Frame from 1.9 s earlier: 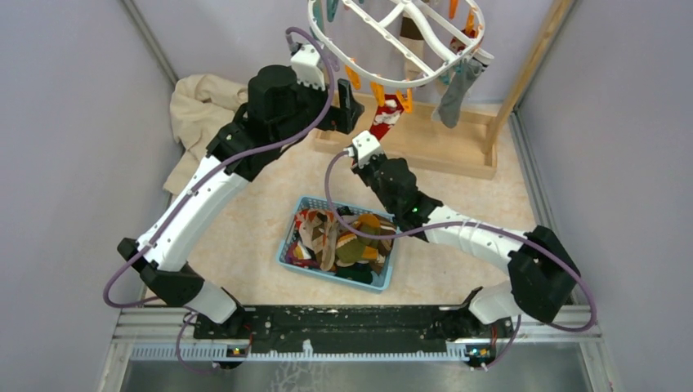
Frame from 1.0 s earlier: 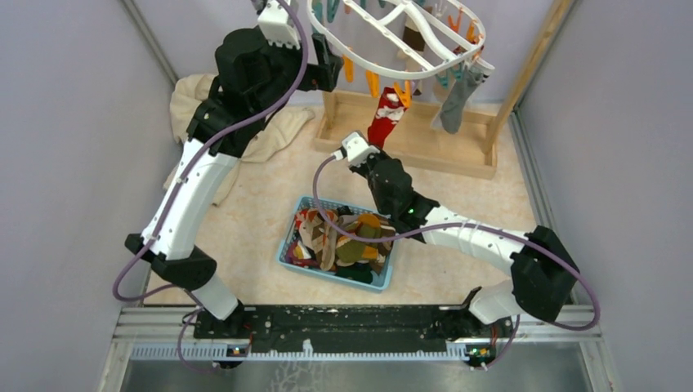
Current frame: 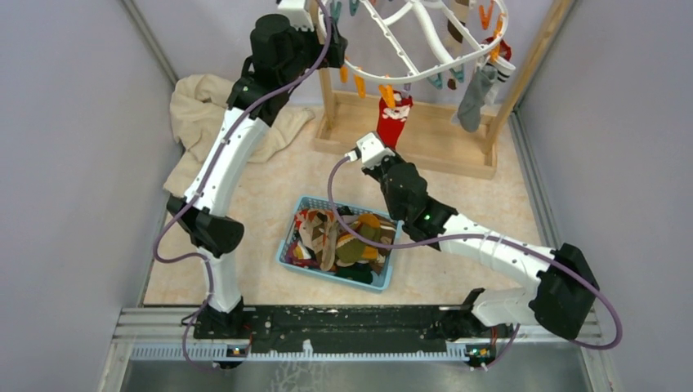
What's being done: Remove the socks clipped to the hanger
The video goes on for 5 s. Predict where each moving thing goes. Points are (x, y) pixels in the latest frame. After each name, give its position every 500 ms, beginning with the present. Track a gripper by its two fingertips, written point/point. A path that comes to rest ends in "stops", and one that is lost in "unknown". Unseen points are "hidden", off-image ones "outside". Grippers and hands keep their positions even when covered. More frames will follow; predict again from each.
red Santa sock: (392, 121) (368, 118) (359, 118) (349, 116) (341, 114) (333, 111) (329, 111) (343, 120) (346, 123) stops
grey sock: (474, 99) (458, 111) (466, 107) (463, 113) (448, 116) (444, 128) (430, 118) (445, 123) (442, 120) (449, 118) (444, 122)
white sock with black stripes: (494, 84) (475, 95) (481, 100) (485, 99) (472, 106) (472, 115) (455, 115) (472, 111) (467, 113) (475, 109) (472, 110)
brown and beige sock: (457, 29) (448, 34) (460, 39) (461, 38) (467, 39) (468, 46) (474, 46) (472, 44) (467, 42) stops
beige sock with red cuff: (497, 52) (493, 63) (497, 67) (498, 69) (487, 81) (486, 88) (476, 95) (489, 86) stops
robot's left gripper: (310, 38)/(343, 40) (296, 29)/(330, 30) (285, 36)/(319, 37) (278, 39)/(313, 41) (287, 41)/(320, 44) (298, 54)/(330, 58) (318, 66)/(350, 74) (322, 72)/(353, 83) (340, 74)/(361, 89) (352, 78)/(367, 94) (361, 78)/(370, 95)
robot's right gripper: (387, 146)/(388, 146) (361, 144)/(361, 143) (347, 142)/(347, 142) (334, 137)/(334, 136) (330, 138)/(330, 138) (323, 135)/(324, 135) (321, 134)/(321, 133) (336, 146)/(336, 145) (341, 149)/(341, 149) (342, 152)/(342, 151) (344, 154)/(344, 154)

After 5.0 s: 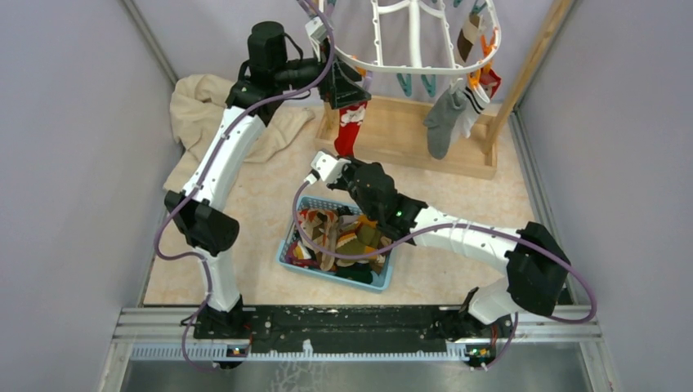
red Santa sock: (350, 128) (352, 129) (353, 129) (355, 130) (358, 130) (362, 130) (392, 112) (368, 119) (373, 113) (373, 122) (366, 112)
white round clip hanger: (413, 3) (411, 3) (409, 3) (407, 3) (415, 4) (423, 5) (424, 14) (421, 9) (419, 5) (416, 6) (407, 7)
grey sock: (444, 122) (445, 120) (445, 117) (446, 114) (457, 115) (468, 116) (460, 128) (454, 122) (450, 119) (453, 121) (439, 127)
white sock with black stripes: (472, 110) (471, 109) (471, 107) (470, 105) (479, 107) (488, 110) (483, 122) (474, 119) (471, 114) (471, 122) (459, 124)
brown and beige sock: (468, 40) (462, 41) (457, 42) (452, 43) (463, 39) (474, 36) (489, 51) hidden hidden hidden hidden
beige sock with red cuff: (488, 86) (487, 84) (486, 82) (485, 80) (495, 81) (504, 82) (502, 96) hidden hidden hidden hidden
robot's left gripper: (361, 78)/(369, 95) (364, 79)/(368, 93) (368, 94)/(370, 107) (368, 79)/(369, 95) (371, 66)/(375, 83) (376, 73)/(384, 89) (345, 80)/(360, 92) (326, 80)/(345, 94) (326, 88)/(345, 101) stops
robot's right gripper: (344, 154)/(344, 154) (345, 155)/(345, 155) (346, 157)/(346, 157) (347, 158)/(347, 158) (347, 158)/(347, 157) (347, 158)/(348, 158) (357, 155)/(388, 131) (446, 34)/(467, 35) (443, 51)/(461, 54) (449, 50)/(452, 51) (440, 50)/(443, 51)

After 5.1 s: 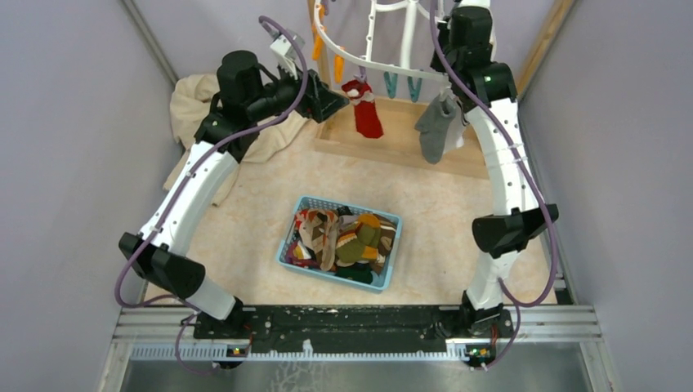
red Santa sock: (365, 109) (364, 119) (353, 111) (365, 103) (363, 104) (360, 107) (358, 109) (364, 115) (370, 122) (373, 125) (374, 128)
white round clip hanger: (405, 8) (410, 9) (422, 8) (413, 8) stops
grey sock: (435, 128) (435, 133) (428, 128) (430, 123) (432, 122) (435, 122) (437, 122) (443, 121) (447, 119) stops
brown and beige sock: hidden (485, 32) hidden (476, 40) (478, 43) (479, 46) (481, 49) (476, 51) (469, 53) stops
robot's left gripper: (329, 87)/(348, 100) (340, 68)/(361, 83) (345, 55)/(367, 68) (337, 49)/(359, 61) (336, 55)/(358, 67) (333, 60)/(354, 74) (331, 70)/(350, 85) (333, 79)/(345, 95) (345, 86)/(346, 105) (363, 80)/(361, 98) (368, 72)/(365, 90)
robot's right gripper: (437, 51)/(440, 51) (438, 51)/(442, 52) (444, 53)/(448, 53) (437, 66)/(465, 66) (381, 126)/(399, 115) (360, 131)/(382, 115) (357, 115)/(376, 101) (356, 114)/(360, 110) (359, 120)/(359, 120) (358, 128)/(358, 127) (359, 129)/(359, 129)

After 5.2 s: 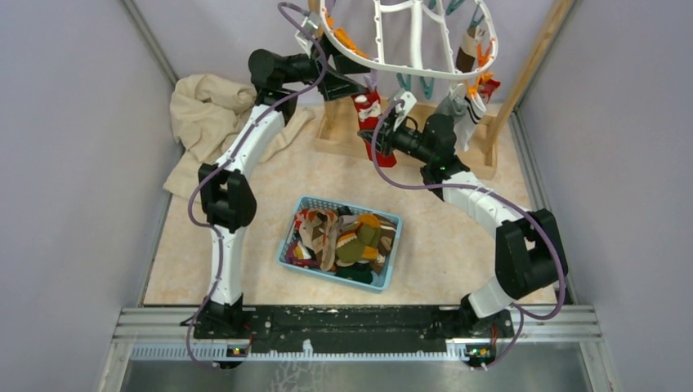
red Santa sock: (375, 129) (376, 132) (380, 135) (387, 137) (388, 142) stops
grey sock: (449, 118) (457, 112) (461, 114) (454, 114) (463, 107) (457, 110) stops
white sock with black stripes: (469, 121) (475, 111) (481, 108) (475, 111) (480, 96) (478, 104) (481, 107) (481, 107) (481, 107) stops
brown and beige sock: (468, 51) (468, 41) (475, 37) (466, 43) (452, 30) (455, 38) (469, 39) (462, 41) (456, 43) (468, 41) (476, 39)
beige sock with red cuff: (487, 93) (492, 85) (499, 80) (493, 83) (496, 66) (492, 75) (498, 80) (496, 78) (494, 77) (498, 79) (502, 82)
robot's left gripper: (369, 69)/(365, 88) (369, 74)/(362, 92) (373, 88)/(369, 102) (379, 84)/(384, 99) (379, 89)/(389, 102) (365, 101)/(377, 114) (374, 92)/(382, 108) (379, 86)/(386, 102) (379, 73)/(382, 91) (386, 78)/(390, 96) (383, 96)/(386, 113)
robot's right gripper: (358, 131)/(358, 131) (357, 136)/(357, 136) (360, 140)/(361, 140) (372, 136)/(373, 136) (370, 145)/(370, 145) (370, 143)/(370, 143) (368, 146)/(369, 145) stops

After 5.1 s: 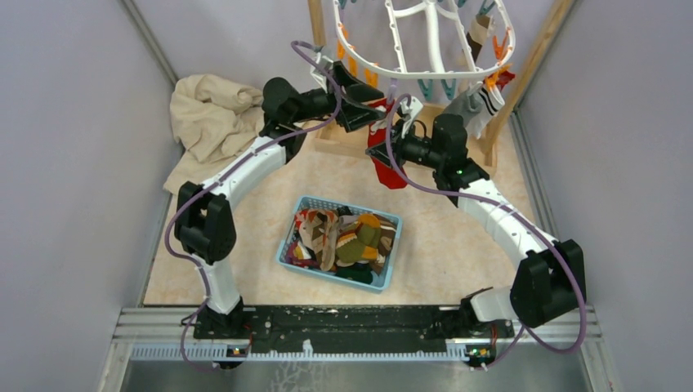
red Santa sock: (384, 145) (385, 146) (386, 146) (385, 146) (384, 145) (383, 146) (382, 147) (378, 151) (376, 153) (379, 156) (379, 168)
brown and beige sock: (478, 38) (488, 34) (497, 36) (487, 35) (478, 35) (480, 34) (482, 34) (479, 38) (476, 31) (470, 31) (482, 33)
robot's left gripper: (383, 95)/(385, 113) (392, 80)/(392, 101) (392, 87)/(393, 106) (385, 83)/(387, 103) (388, 74)/(389, 93) (390, 79)/(390, 98) (388, 94)/(388, 111) (393, 81)/(392, 99) (394, 85)/(389, 103) (398, 83)/(393, 101) (403, 82)/(403, 97)
robot's right gripper: (367, 149)/(367, 149) (367, 149)/(367, 149) (367, 150)/(367, 150) (367, 151)/(367, 150) (367, 151)/(367, 151) (365, 152)/(365, 152) (363, 154)/(363, 154) (358, 159)/(358, 159) (355, 161)/(355, 161) (356, 161)/(356, 161) (361, 162)/(361, 161)

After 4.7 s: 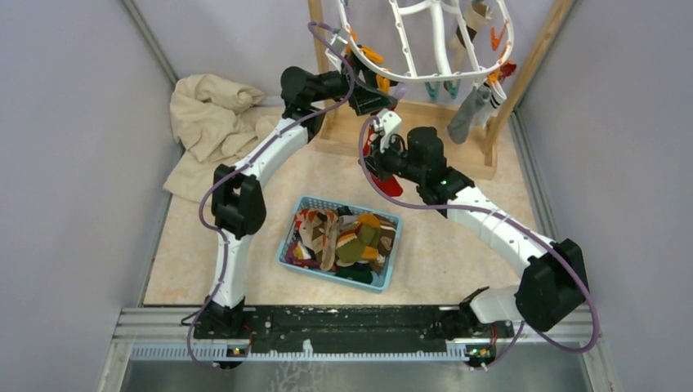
red Santa sock: (380, 157) (379, 179) (378, 190) (370, 220) (363, 238) (362, 240) stops
white round clip hanger: (426, 9) (436, 10) (437, 17) (435, 21) stops
grey sock: (467, 115) (476, 124) (471, 128) (452, 126) (453, 133) (446, 131) (448, 131) (454, 132) stops
white sock with black stripes: (489, 106) (497, 117) (493, 122) (476, 124) (474, 136) (467, 135) (469, 133) (475, 132) (478, 127) stops
brown and beige sock: (468, 31) (495, 34) (493, 50) (497, 59) (504, 61) (501, 65) (500, 63) (501, 60) (499, 56) stops
beige sock with red cuff: (506, 74) (512, 76) (516, 96) (502, 105) (497, 121) (490, 123) (492, 119) (498, 115) (502, 110) stops
robot's left gripper: (401, 83)/(398, 100) (405, 83)/(407, 95) (405, 82)/(408, 94) (374, 96)/(381, 110) (345, 102)/(358, 115) (328, 126)/(344, 135) (325, 175)/(341, 178) (322, 161)/(340, 164) (339, 145)/(357, 149) (396, 151)/(410, 162) (424, 135)/(437, 149)
robot's right gripper: (359, 161)/(359, 160) (361, 169)/(361, 168) (359, 183)/(359, 183) (354, 213)/(354, 212) (342, 239)/(344, 234) (344, 220)/(356, 207) (350, 240)/(353, 237) (346, 212)/(362, 200) (419, 165)/(441, 164) (450, 133)/(475, 136) (461, 137)/(485, 141)

